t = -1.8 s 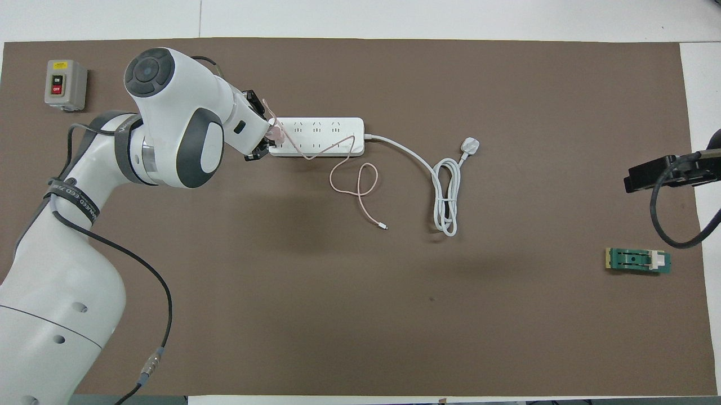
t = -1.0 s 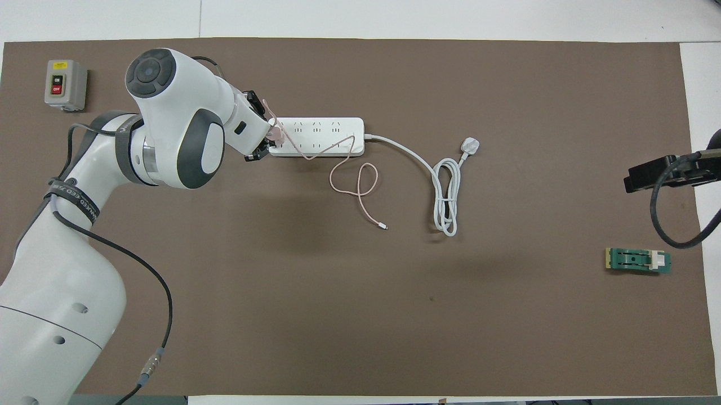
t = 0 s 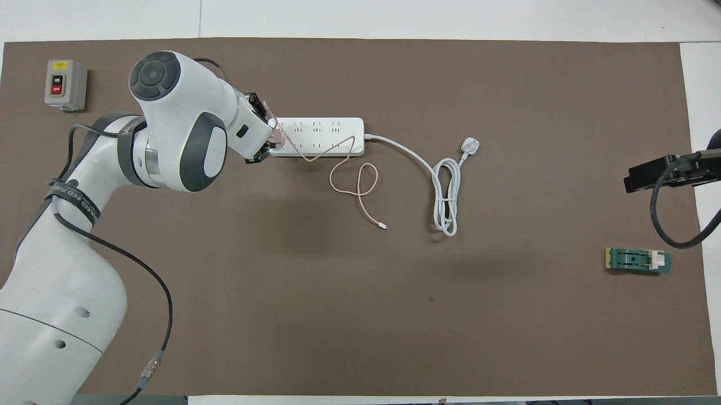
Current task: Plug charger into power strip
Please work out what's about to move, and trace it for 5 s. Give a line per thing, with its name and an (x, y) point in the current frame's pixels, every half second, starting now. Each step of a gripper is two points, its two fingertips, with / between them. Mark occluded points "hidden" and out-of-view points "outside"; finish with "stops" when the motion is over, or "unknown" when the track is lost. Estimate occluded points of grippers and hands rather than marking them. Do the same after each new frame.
robot's left gripper: (270, 144)/(269, 131) (269, 144)/(269, 130) (269, 143)/(269, 129) (269, 144)/(269, 130) (269, 147)/(268, 133) (274, 150)/(273, 136) (273, 150)/(273, 136) (272, 149)/(272, 135) (272, 152)/(272, 132) (270, 160)/(270, 121) (262, 151)/(261, 110)

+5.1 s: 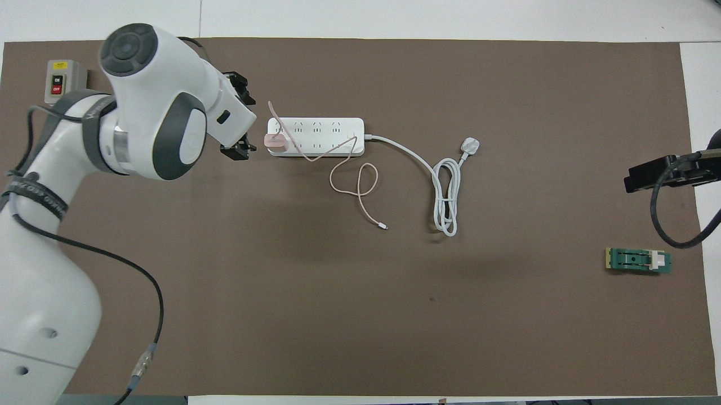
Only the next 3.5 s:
robot's left gripper: (253, 147)/(251, 104) (229, 151)/(227, 106) (203, 177)/(179, 135) (117, 184)/(59, 171) (81, 177)/(17, 187) (83, 173)/(20, 186) (80, 178)/(16, 181) (69, 178)/(6, 176)

